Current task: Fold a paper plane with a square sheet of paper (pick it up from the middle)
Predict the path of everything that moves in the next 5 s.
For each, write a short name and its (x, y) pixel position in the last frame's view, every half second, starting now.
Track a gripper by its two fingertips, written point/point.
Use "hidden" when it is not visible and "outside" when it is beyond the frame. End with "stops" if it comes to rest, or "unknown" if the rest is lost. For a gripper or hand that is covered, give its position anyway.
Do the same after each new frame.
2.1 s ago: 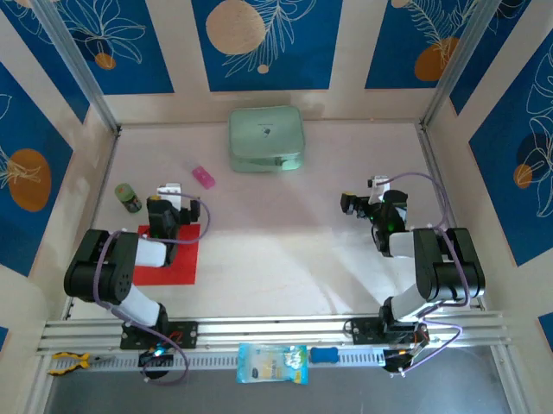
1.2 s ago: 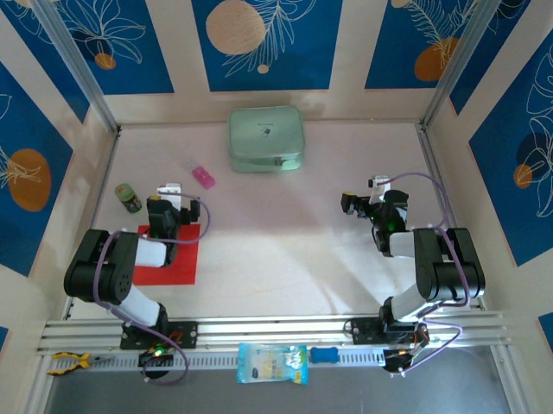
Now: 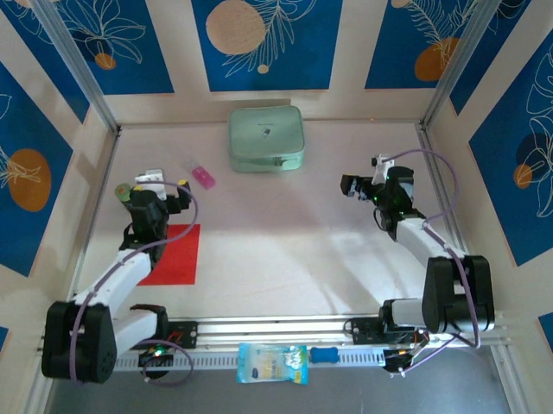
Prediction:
red square paper sheet: (166, 254) (166, 254) (166, 254) (186, 250) (219, 243) (229, 242) (237, 243) (262, 245) stops
robot's left gripper: (147, 186)/(179, 183) (159, 226)/(186, 213) (169, 248)/(195, 232) (183, 256)/(206, 238) (229, 248)/(252, 235) (218, 246)/(245, 241) (224, 249)/(249, 239) (256, 251)/(280, 238) (248, 238)/(275, 231) (250, 234)/(276, 232) (254, 239)/(279, 243)
robot's right gripper: (347, 177)/(375, 177) (333, 185)/(353, 198) (314, 213)/(333, 227) (316, 215)/(335, 230) (318, 215)/(337, 231) (309, 220)/(329, 234) (308, 220)/(329, 235) (315, 223)/(335, 240) (319, 218)/(338, 234) (325, 215)/(341, 232) (316, 221)/(333, 237)

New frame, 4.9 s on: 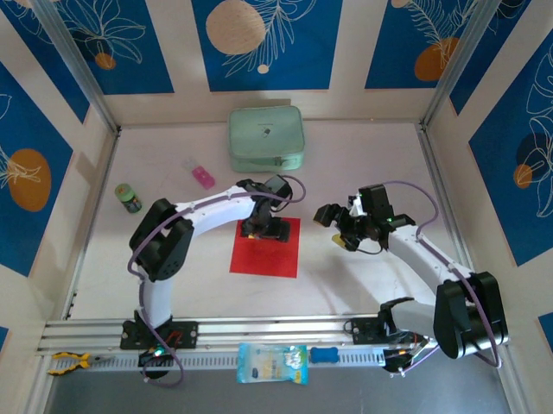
red square paper sheet: (266, 246) (266, 246) (266, 246) (266, 246) (266, 246) (266, 246) (267, 246) (269, 246) (275, 244) (291, 237) (304, 233)
robot's left gripper: (255, 236)/(281, 240) (254, 240)/(280, 244) (253, 243)/(279, 246) (253, 244)/(280, 247) (254, 244)/(280, 248) (254, 244)/(279, 248) (255, 244)/(280, 247) (260, 244)/(276, 247) (267, 241)/(280, 242) (279, 233)/(291, 231) (295, 232)/(304, 227)
robot's right gripper: (316, 221)/(334, 237) (315, 222)/(333, 239) (315, 222)/(333, 239) (315, 223)/(333, 240) (316, 223)/(334, 240) (316, 224)/(335, 242) (316, 225)/(335, 242) (322, 216)/(341, 232) (332, 214)/(351, 229) (343, 216)/(359, 231) (339, 216)/(353, 229)

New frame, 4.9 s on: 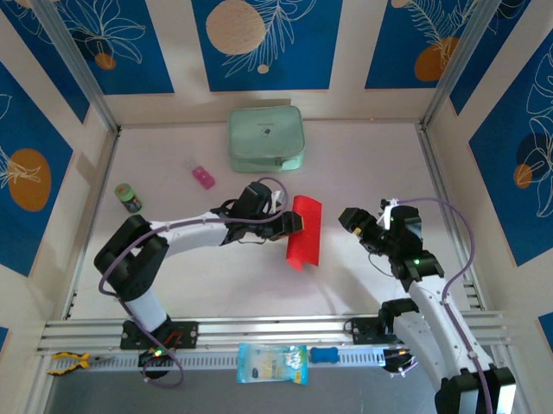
red square paper sheet: (304, 232) (303, 238) (298, 241) (296, 241) (295, 241) (294, 242) (291, 244) (289, 244) (288, 244) (284, 245) (283, 246)
robot's left gripper: (292, 231)/(302, 227) (291, 238)/(301, 233) (286, 240)/(295, 235) (283, 242)/(293, 236) (282, 242)/(292, 236) (281, 242)/(291, 236) (276, 246)/(287, 239) (274, 246)/(286, 240) (270, 246)/(284, 241) (265, 246)/(279, 242) (262, 246)/(277, 243)
robot's right gripper: (342, 215)/(356, 229) (331, 219)/(343, 232) (325, 221)/(338, 236) (325, 216)/(345, 234) (321, 221)/(339, 235) (315, 222)/(332, 236) (314, 222)/(330, 236) (310, 222)/(327, 234) (311, 223)/(328, 235) (310, 224)/(327, 237) (304, 228)/(322, 241)

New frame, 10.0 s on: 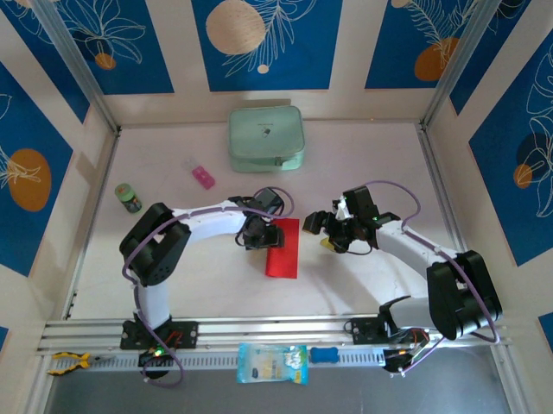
robot's left gripper: (260, 247)/(277, 246) (260, 247)/(277, 246) (260, 247)/(277, 246) (260, 247)/(277, 246) (260, 247)/(277, 246) (261, 246)/(279, 245) (272, 232)/(275, 231) (283, 239)/(283, 239) (277, 248)/(278, 248) (281, 243)/(281, 243) (276, 256)/(276, 255)
robot's right gripper: (305, 229)/(322, 242) (304, 230)/(321, 242) (305, 234)/(312, 240) (295, 247)/(295, 247) stops

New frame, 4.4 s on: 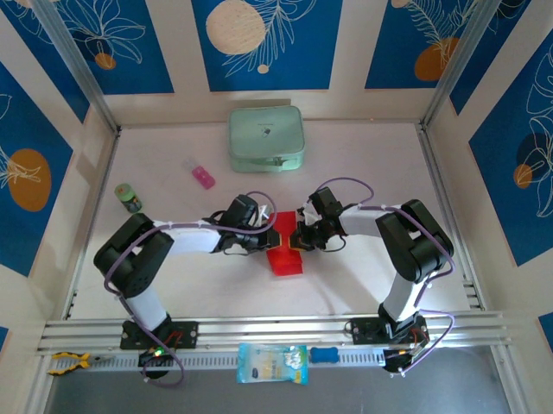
robot's left gripper: (280, 243)/(280, 243) (276, 255)/(276, 255) (274, 253)/(274, 253) (274, 262)/(274, 262) (275, 259)/(276, 259) (274, 267)/(274, 267) (275, 266)/(276, 266) (274, 273)/(274, 272) (269, 279)/(271, 279) (271, 248)/(273, 248) (274, 239)/(276, 239)

